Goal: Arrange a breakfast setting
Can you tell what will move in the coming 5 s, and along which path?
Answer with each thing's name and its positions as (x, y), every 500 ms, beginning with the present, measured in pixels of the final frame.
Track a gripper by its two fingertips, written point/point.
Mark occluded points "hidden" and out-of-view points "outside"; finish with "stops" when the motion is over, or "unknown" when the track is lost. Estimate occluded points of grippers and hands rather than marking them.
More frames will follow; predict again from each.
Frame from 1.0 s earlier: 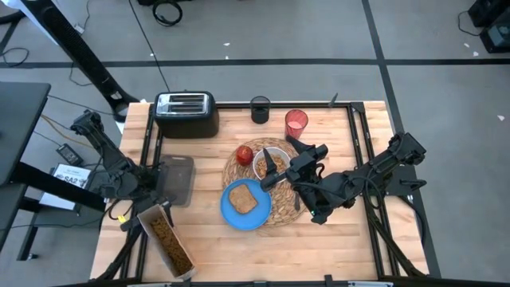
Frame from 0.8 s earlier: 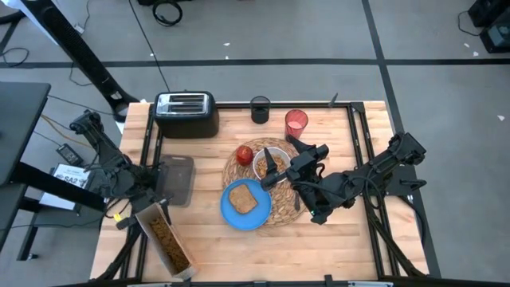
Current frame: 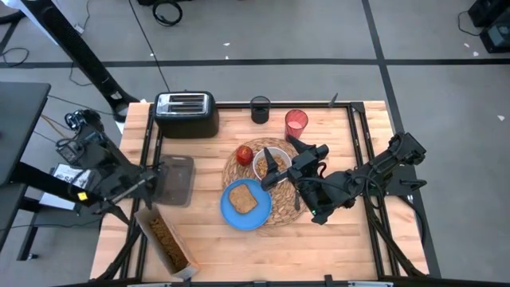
robot's left gripper: (151, 213)/(130, 227) (153, 187)/(135, 206) (173, 173)/(164, 188) (204, 149)/(204, 149) (201, 131)/(201, 132) (208, 141)/(208, 143) (205, 146)/(205, 147) (205, 153)/(205, 155) (195, 160)/(195, 162) (196, 165)/(196, 166) (196, 165)/(196, 167)
robot's right gripper: (264, 146)/(287, 134) (259, 149)/(281, 135) (231, 162)/(241, 146) (243, 167)/(243, 166) (283, 165)/(283, 164) (296, 169)/(296, 168) (307, 161)/(307, 160) (311, 151)/(311, 150) (315, 158)/(315, 157) (315, 155)/(315, 154) (316, 150)/(316, 149)

